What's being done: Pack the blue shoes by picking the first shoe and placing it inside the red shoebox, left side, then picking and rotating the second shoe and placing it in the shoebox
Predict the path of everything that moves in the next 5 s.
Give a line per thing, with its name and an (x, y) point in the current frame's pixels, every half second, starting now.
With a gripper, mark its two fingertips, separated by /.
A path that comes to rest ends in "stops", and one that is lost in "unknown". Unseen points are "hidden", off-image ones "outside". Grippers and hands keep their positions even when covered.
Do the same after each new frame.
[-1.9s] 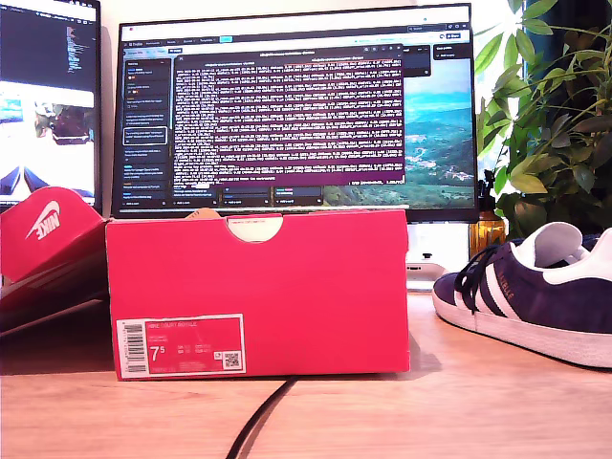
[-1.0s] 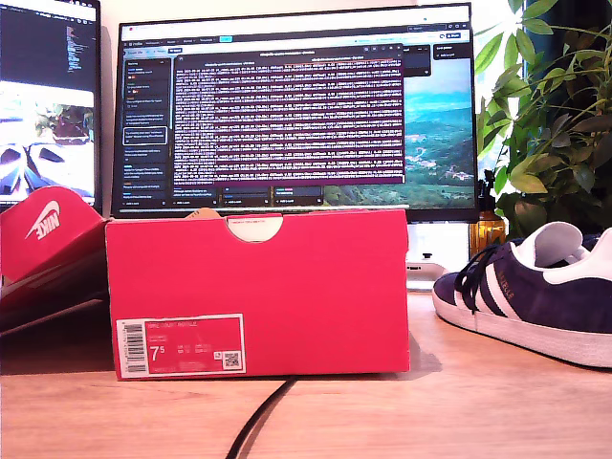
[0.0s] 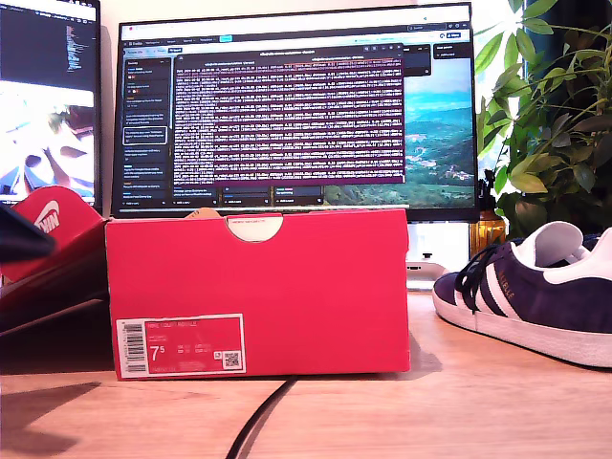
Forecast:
blue sneaker with white stripes: (542, 298) (542, 298) (542, 298) (542, 298) (542, 298) (543, 295) (534, 233) (501, 174) (383, 117) (296, 120) (265, 203)
left gripper: (55, 246)/(33, 251) (92, 257)/(71, 260) (108, 259)/(93, 259) (116, 261)/(106, 260) (117, 267)/(109, 265) stops
right gripper: outside outside (543, 180)/(576, 182) (543, 197)/(582, 196) (531, 253)/(576, 245) (527, 301)/(559, 287) (495, 254)/(521, 244) (459, 187)/(481, 180) (350, 103)/(375, 109) (267, 89)/(294, 103) (234, 171)/(262, 186)

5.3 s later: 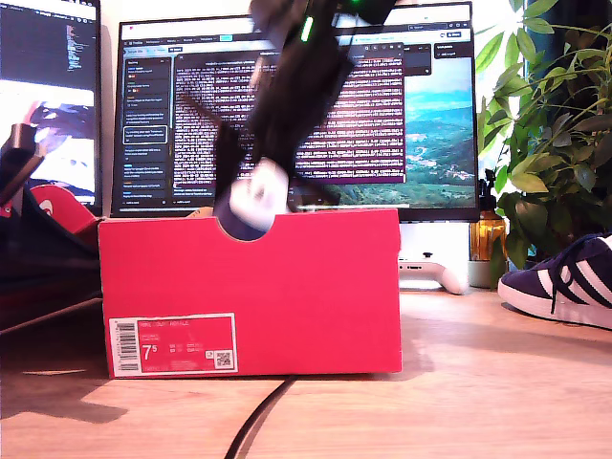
blue sneaker with white stripes: (249, 249) (233, 276) (227, 288) stops
left gripper: (117, 271)/(109, 268) (117, 275)/(105, 270) (104, 301)/(86, 295) (78, 353)/(57, 341) (73, 366)/(51, 352) stops
right gripper: (216, 216)/(245, 232) (205, 228)/(233, 241) (197, 213)/(230, 227) (271, 147)/(326, 164) (339, 173)/(384, 179) (414, 160)/(456, 161) (471, 124)/(514, 121) (520, 100)/(556, 95) (593, 106)/(610, 100) outside outside

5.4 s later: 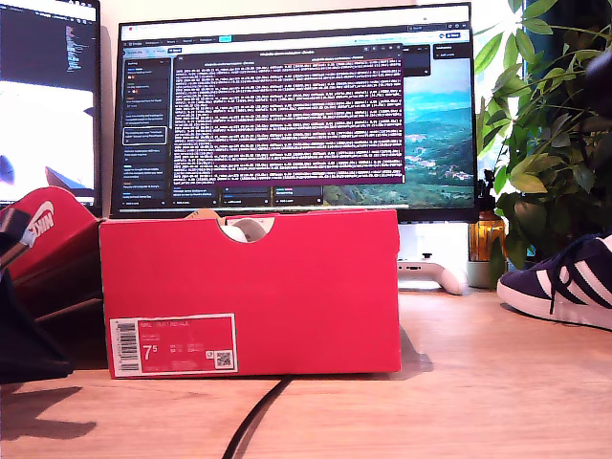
blue sneaker with white stripes: (583, 285) (574, 289) (564, 286) (553, 258) (555, 193) (441, 116) (367, 98) (352, 170) (337, 241) (337, 255) (325, 278)
left gripper: (73, 368)/(52, 354) (73, 368)/(52, 354) (73, 368)/(52, 354) (73, 368)/(52, 354) (73, 368)/(52, 354) (89, 322)/(70, 313) (101, 288)/(86, 283) (109, 273)/(97, 270) (116, 258)/(108, 256) stops
right gripper: outside outside outside outside (585, 153)/(608, 156) (462, 78)/(477, 81) (379, 62)/(389, 64) (358, 135)/(366, 137) (338, 208)/(342, 209) (335, 220)/(339, 222) (315, 214)/(321, 216)

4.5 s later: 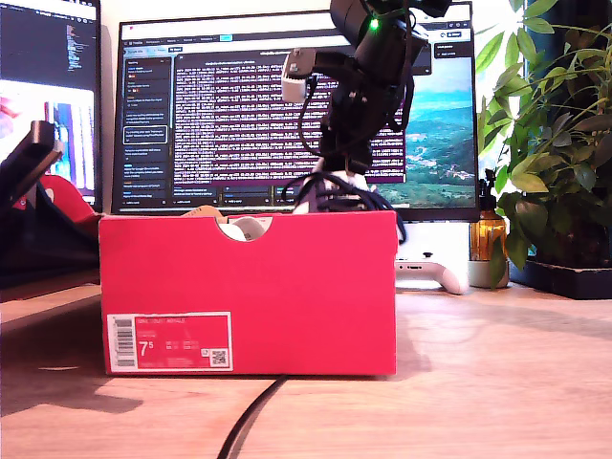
blue sneaker with white stripes: (337, 255) (325, 278) (323, 286) (321, 292) stops
left gripper: (119, 257)/(111, 255) (116, 258)/(108, 256) (117, 256)/(109, 254) (115, 260)/(104, 257) (109, 271)/(93, 266) outside outside outside outside outside outside
right gripper: (335, 220)/(339, 222) (315, 214)/(321, 216) (325, 195)/(331, 196) (344, 170)/(350, 170) (366, 169)/(371, 169) (402, 172)/(407, 172) (429, 150)/(434, 150) (448, 125)/(453, 125) (497, 122)/(502, 122) outside outside

